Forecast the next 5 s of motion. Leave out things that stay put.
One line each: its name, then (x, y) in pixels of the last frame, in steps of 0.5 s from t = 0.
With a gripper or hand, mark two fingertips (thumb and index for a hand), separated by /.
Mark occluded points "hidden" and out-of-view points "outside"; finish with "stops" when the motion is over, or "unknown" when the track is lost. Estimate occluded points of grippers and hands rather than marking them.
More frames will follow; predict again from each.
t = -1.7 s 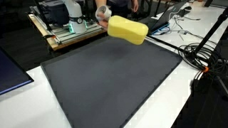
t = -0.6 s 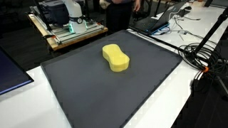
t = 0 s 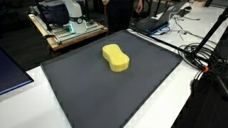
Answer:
hand on the right: (137, 11)/(139, 12) (132, 6)/(134, 7) (128, 1)/(130, 2) outside outside outside outside (130, 15)/(132, 16) (130, 12)/(132, 13) (128, 10)/(130, 12) (126, 8)/(129, 10)

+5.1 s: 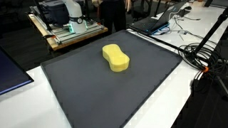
thin wooden stick: (128, 5) (130, 10) (133, 20) (142, 28) (145, 35) (146, 38) (143, 41) (137, 48) (130, 54) (120, 60) (110, 66)
hand on the right: (126, 8)/(128, 10) outside (130, 5)/(131, 8) (130, 4)/(131, 7) (130, 4)/(131, 6) (129, 5)/(131, 7) (129, 5)/(130, 7) (129, 6)/(130, 8) outside outside (130, 1)/(132, 2)
gripper: outside (132, 2)/(133, 3) (134, 15)/(135, 17) (144, 24)/(145, 25) (148, 30)/(150, 31) (148, 33)/(150, 34) (146, 34)/(148, 35) (136, 43)/(139, 44) (128, 49)/(131, 49) (117, 57)/(120, 57) (105, 63)/(108, 63)

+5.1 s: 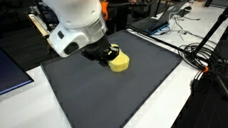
thin wooden stick: (108, 67) (103, 64) (98, 57) (91, 52) (89, 48) (89, 46) (86, 39) (88, 32) (98, 22) (107, 17) (113, 15)
hand on the right: (130, 1)/(132, 2) (129, 3)/(131, 4) (127, 6)/(129, 8) (126, 8)/(128, 10) (128, 7)/(129, 9) stops
gripper: (103, 63)/(106, 63) (96, 62)/(100, 62) (92, 56)/(95, 56) (84, 51)/(87, 50) (82, 45)/(85, 45) (83, 45)/(86, 44) (79, 37)/(81, 36) (81, 28)/(83, 28) (92, 16)/(95, 16) (108, 10)/(110, 10) (109, 10)/(111, 10)

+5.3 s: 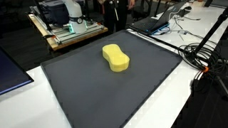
thin wooden stick: (116, 14) (120, 15) (120, 23) (120, 32) (119, 41) (118, 50) (117, 52) stops
hand on the left: outside outside (117, 1)/(116, 4) (114, 3)/(113, 6) (109, 6)/(108, 10) (105, 8)/(103, 14) (102, 9)/(101, 15) stops
gripper: (114, 8)/(116, 8) (120, 8)/(122, 9) (121, 17)/(123, 17) (120, 29)/(121, 30) (118, 40)/(120, 40) (118, 46)/(120, 46) (117, 49)/(118, 49) stops

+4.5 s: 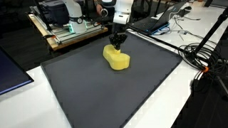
thin wooden stick: (117, 54) (117, 54) (117, 53) (117, 52) (118, 46) (120, 33) (123, 24) (126, 25) (128, 31) (129, 35) (130, 38)
white VR controller: (103, 12) (103, 12) (104, 8) (105, 3) hidden hidden hidden hidden (130, 5) (125, 6) (119, 7)
hand on the left: (103, 10)/(102, 16) (103, 10)/(102, 16) (103, 6)/(101, 11) (103, 3)/(101, 6) outside outside outside outside (129, 4)/(128, 9) (124, 4)/(122, 10) (118, 5)/(116, 11)
gripper: (116, 50)/(118, 49) (116, 50)/(118, 49) (116, 50)/(118, 49) (116, 49)/(118, 49) (117, 44)/(119, 44) (119, 27)/(121, 27) (125, 16)/(126, 17) (128, 19)/(129, 20) (131, 26)/(131, 27) (133, 31)/(133, 32) (130, 33)/(131, 34)

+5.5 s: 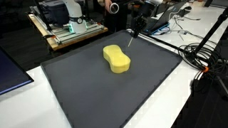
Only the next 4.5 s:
thin wooden stick: (130, 42) (129, 44) (129, 45) (128, 46) (124, 50) (118, 54) (111, 59) (104, 57) (98, 51) (92, 44)
white VR controller: (113, 8) (113, 1) hidden hidden hidden hidden hidden hidden hidden hidden
hand on the left: (112, 5)/(110, 12) (112, 1)/(109, 5) outside outside outside outside outside outside outside outside
gripper: (132, 37)/(134, 37) (130, 40)/(131, 40) (130, 40)/(132, 40) (128, 42)/(130, 42) (124, 46)/(127, 46) (114, 52)/(117, 51) (107, 59)/(110, 58) (97, 58)/(99, 57) (91, 50)/(93, 48) (85, 43)/(87, 41)

